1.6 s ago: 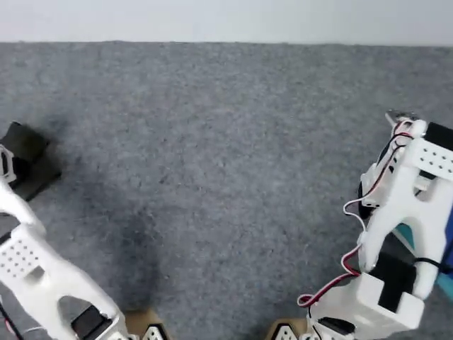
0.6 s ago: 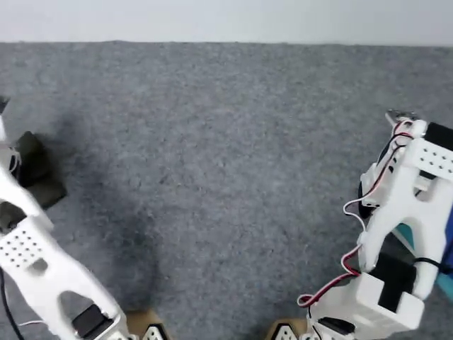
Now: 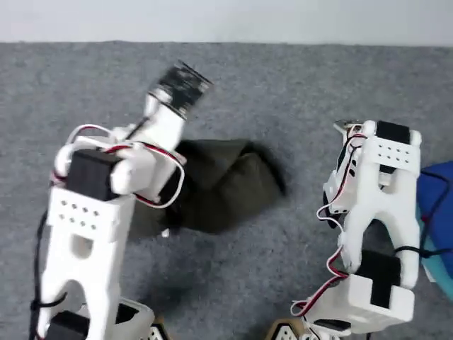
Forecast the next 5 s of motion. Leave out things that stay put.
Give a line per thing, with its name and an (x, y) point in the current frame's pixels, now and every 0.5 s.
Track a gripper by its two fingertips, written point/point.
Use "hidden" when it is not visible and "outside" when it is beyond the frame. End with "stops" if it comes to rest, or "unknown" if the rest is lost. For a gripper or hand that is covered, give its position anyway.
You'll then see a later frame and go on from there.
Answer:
dark olive T-shirt: (204, 187) (163, 190) (121, 194) (88, 196) (88, 196) (88, 196) (88, 196) (88, 196) (88, 196) (98, 195) (147, 186)
left gripper: (174, 188)/(171, 194) (118, 214)/(114, 224) (62, 241)/(57, 254) (17, 263)/(11, 278) (17, 267)/(10, 281) (16, 271)/(9, 283) (17, 274)/(10, 286) (24, 276)/(16, 288) (38, 254)/(28, 269) (124, 187)/(101, 203) (166, 176)/(153, 186)
right gripper: (328, 198)/(334, 222) (273, 193)/(277, 215) (217, 188)/(221, 208) (168, 186)/(171, 204) (145, 195)/(148, 211) (136, 196)/(139, 211) (158, 179)/(161, 194) (217, 141)/(217, 158) (258, 144)/(257, 162) (306, 143)/(306, 161) (331, 158)/(333, 177)

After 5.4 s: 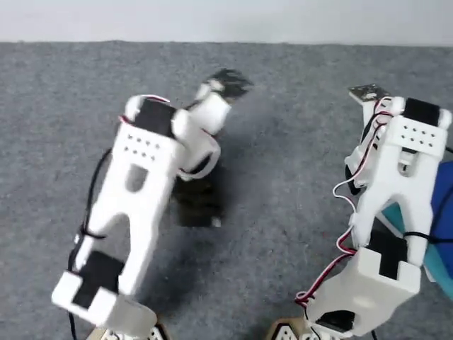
dark olive T-shirt: (185, 180) (180, 161) (110, 207) (92, 213) (107, 211) (143, 203) (180, 195) (196, 224) (196, 229) (196, 218) (197, 207)
left gripper: (200, 168)/(195, 173) (145, 144)/(143, 150) (56, 198)/(53, 205) (40, 195)/(37, 201) (74, 192)/(71, 198) (141, 191)/(137, 196) (207, 189)/(202, 194) (193, 163)/(168, 184) (85, 184)/(58, 191) (85, 200)/(57, 203) (85, 215)/(57, 215)
right gripper: (351, 170)/(355, 190) (351, 170)/(355, 190) (245, 178)/(246, 197) (223, 182)/(225, 199) (247, 181)/(249, 199) (302, 179)/(304, 198) (357, 177)/(360, 197) (306, 173)/(307, 190) (229, 222)/(231, 234) (241, 203)/(242, 211) (252, 183)/(254, 188)

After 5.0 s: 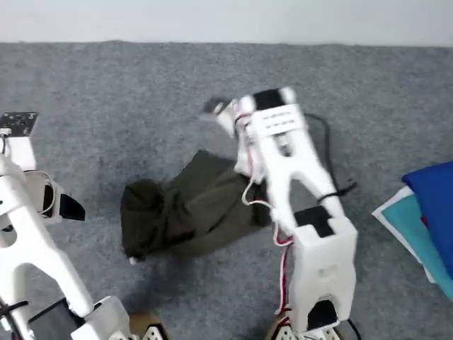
dark olive T-shirt: (197, 207) (232, 167) (245, 175) (245, 175) (235, 181) (225, 186) (216, 184) (191, 169) (178, 164) (176, 164) (182, 168)
left gripper: (85, 215)/(57, 215) (110, 216)/(79, 216) (185, 228)/(162, 218) (185, 227)/(179, 225) (163, 230)/(157, 230) (141, 233)/(135, 235) (122, 218)/(117, 222) (99, 178)/(96, 183) (68, 175)/(58, 181) (49, 195)/(33, 202) (55, 208)/(37, 212)
right gripper: (252, 183)/(254, 188) (298, 144)/(301, 149) (327, 154)/(330, 161) (338, 154)/(343, 166) (321, 182)/(324, 194) (303, 209)/(305, 222) (294, 218)/(296, 233) (287, 212)/(289, 228) (267, 189)/(269, 206) (250, 169)/(252, 182) (259, 186)/(262, 191)

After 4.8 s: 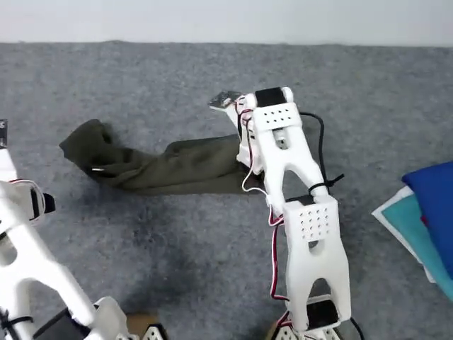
dark olive T-shirt: (176, 162) (193, 177) (203, 190) (213, 203) (215, 206) (215, 206) (216, 204) (215, 209) (213, 216) (211, 223) (211, 224)
left gripper: (55, 206)/(37, 211) (56, 210)/(38, 214) (63, 214)/(44, 217) (69, 218)/(50, 221) (73, 222)/(53, 224) (75, 224)/(54, 226) (75, 224)/(54, 226) (75, 224)/(54, 226) (77, 226)/(56, 228) (81, 231)/(60, 231) (81, 232)/(60, 232)
right gripper: (251, 171)/(253, 176) (273, 209)/(276, 214) (279, 196)/(281, 207) (285, 183)/(286, 201) (268, 168)/(268, 184) (257, 162)/(257, 171) (259, 162)/(261, 167) (268, 186)/(271, 191) (271, 227)/(273, 232) (267, 267)/(268, 272) (274, 252)/(271, 265)

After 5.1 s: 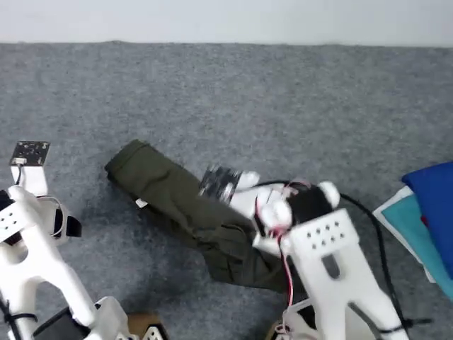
dark olive T-shirt: (211, 224) (211, 224) (211, 224) (211, 224) (213, 219) (216, 213) (222, 203) (232, 191) stops
right gripper: (276, 246)/(272, 261) (256, 229)/(253, 245) (242, 232)/(239, 248) (232, 244)/(232, 250) (237, 226)/(238, 232) (242, 209)/(244, 215) (269, 188)/(272, 193) (287, 153)/(288, 164) (248, 174)/(248, 190) (243, 183)/(243, 195) (247, 188)/(249, 193)

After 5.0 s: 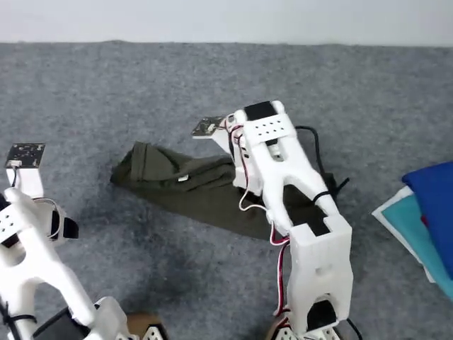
dark olive T-shirt: (232, 191) (232, 191) (232, 198) (231, 217) (231, 217) (231, 217) (231, 217) (231, 215) (235, 211) (245, 205) (252, 200)
left gripper: (78, 233)/(57, 234) (78, 233)/(57, 234) (78, 233)/(57, 234) (78, 233)/(57, 234) (78, 234)/(58, 234) (78, 238)/(59, 238) (78, 241)/(59, 240) (78, 241)/(59, 240) (81, 235)/(63, 234) (88, 219)/(70, 219) (93, 207)/(76, 208)
right gripper: (247, 188)/(249, 193) (251, 197)/(253, 203) (236, 243)/(238, 248) (253, 282)/(253, 290) (267, 248)/(262, 263) (287, 211)/(285, 227) (287, 194)/(288, 206) (276, 195)/(278, 200) (290, 180)/(293, 185) (303, 167)/(306, 172) (314, 157)/(317, 162)

